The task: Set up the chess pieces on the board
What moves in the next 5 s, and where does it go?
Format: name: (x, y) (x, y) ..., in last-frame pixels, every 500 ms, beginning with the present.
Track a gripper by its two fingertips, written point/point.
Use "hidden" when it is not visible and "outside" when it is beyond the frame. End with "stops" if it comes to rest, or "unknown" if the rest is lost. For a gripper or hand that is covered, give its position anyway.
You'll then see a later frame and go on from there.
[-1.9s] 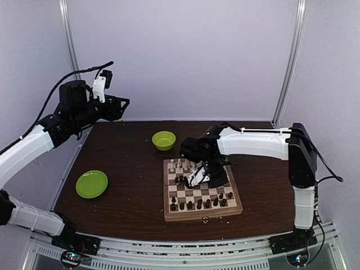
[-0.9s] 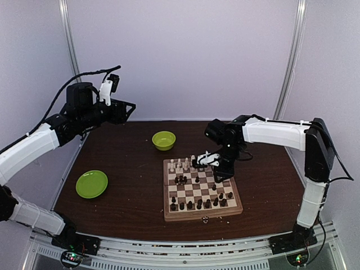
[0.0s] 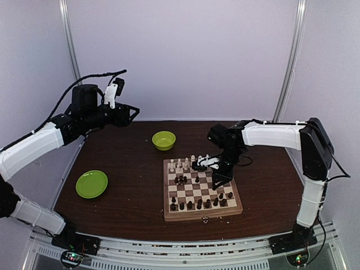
dark chess pawn: (214, 187) (213, 190) (212, 194) (215, 196) stops
robot's left gripper: (128, 108)/(139, 111) (129, 109)/(140, 112) (130, 110)/(140, 113) (131, 111)/(142, 114) (131, 112)/(142, 114) (132, 111)/(142, 114) (132, 111)/(143, 114) (144, 118)/(153, 121) (181, 151)/(187, 160) (178, 177)/(180, 184) (179, 183)/(179, 191)
robot's right gripper: (215, 187)/(215, 183) (213, 190)/(213, 188) (212, 195)/(212, 192) (216, 196)/(216, 194) (215, 198)/(215, 196) (215, 198)/(215, 195) (215, 197)/(215, 194) (222, 175)/(222, 170) (249, 161)/(259, 144) (250, 160)/(258, 148) (250, 163)/(256, 152)

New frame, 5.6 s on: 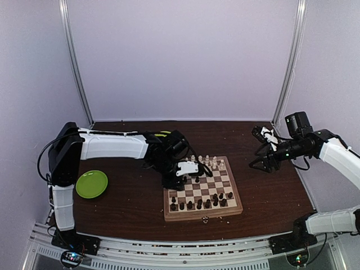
robot's left gripper: (181, 182)/(181, 190) (181, 182)/(182, 190) (181, 183)/(182, 192) (183, 182)/(184, 190) (169, 166)/(178, 172) (170, 175)/(179, 179) (171, 180)/(179, 183) (172, 183)/(178, 185) (171, 184)/(177, 186) (173, 184)/(175, 185) (169, 189)/(171, 191)
robot's right gripper: (250, 165)/(254, 154) (249, 167)/(254, 156) (249, 167)/(253, 156) (249, 169)/(253, 158) (248, 169)/(252, 159) (248, 169)/(251, 159) (248, 170)/(251, 159) stops

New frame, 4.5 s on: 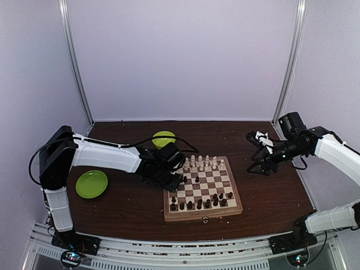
dark chess pawn: hidden hidden hidden hidden hidden hidden (206, 155) (202, 162) stops
robot's left gripper: (173, 184)/(175, 185) (169, 190)/(170, 192) (171, 185)/(172, 186) (186, 174)/(186, 174) (189, 175)/(189, 175) (190, 174)/(190, 174) (178, 164)/(180, 168) (187, 152)/(189, 162) (200, 155)/(200, 165) (202, 160)/(202, 167) (203, 162)/(203, 167)
robot's right gripper: (247, 170)/(251, 160) (246, 172)/(249, 161) (235, 167)/(236, 155) (207, 170)/(205, 153) (195, 177)/(192, 163) (193, 175)/(192, 171) (203, 168)/(203, 164) (203, 172)/(202, 169) stops

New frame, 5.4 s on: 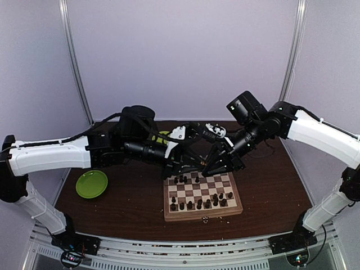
dark chess pawn: (203, 164) (203, 164) (203, 164) (205, 173) (206, 184) (205, 192) (207, 195) (208, 197) stops
robot's left gripper: (204, 163)/(204, 168) (204, 165)/(204, 169) (202, 165)/(202, 167) (203, 170)/(204, 172) (202, 185)/(203, 187) (204, 190)/(204, 192) (205, 194)/(205, 196) (205, 195)/(206, 197) (206, 197)/(206, 200) (205, 196)/(205, 200) (199, 169)/(200, 174)
robot's right gripper: (203, 174)/(202, 172) (203, 175)/(202, 173) (202, 174)/(201, 171) (229, 175)/(227, 163) (242, 170)/(244, 159) stops

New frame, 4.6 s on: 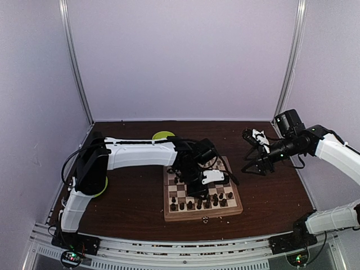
dark chess pawn: hidden (197, 179) (197, 179) (197, 179) (197, 179) (197, 179) (197, 180) (198, 185) (199, 192) (199, 195) (198, 198)
robot's left gripper: (204, 195)/(204, 200) (196, 164)/(197, 170) (150, 113)/(156, 119) (124, 111)/(134, 117) (122, 103)/(132, 109) (124, 104)/(134, 111) (126, 106)/(136, 112) (127, 107)/(137, 113) stops
robot's right gripper: (242, 170)/(244, 159) (242, 170)/(244, 159) (235, 160)/(237, 151) (206, 163)/(208, 155) (198, 175)/(201, 167) (197, 181)/(199, 173) (197, 181)/(198, 178) (197, 184)/(198, 182) (200, 192)/(200, 190) (199, 196)/(199, 194) (199, 201)/(199, 199)

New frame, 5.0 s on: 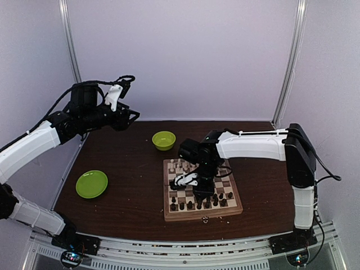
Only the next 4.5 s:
dark chess pawn: hidden hidden hidden (185, 179) (185, 179) (185, 179) (185, 181) (185, 182) (191, 185) (193, 191)
robot's right gripper: (199, 200)/(199, 198) (199, 199)/(199, 196) (197, 197)/(197, 191) (190, 177)/(191, 170) (188, 180)/(189, 173) (181, 177)/(183, 169) (185, 183)/(187, 175) (186, 182)/(187, 179) (195, 186)/(195, 184) (194, 192)/(194, 190)

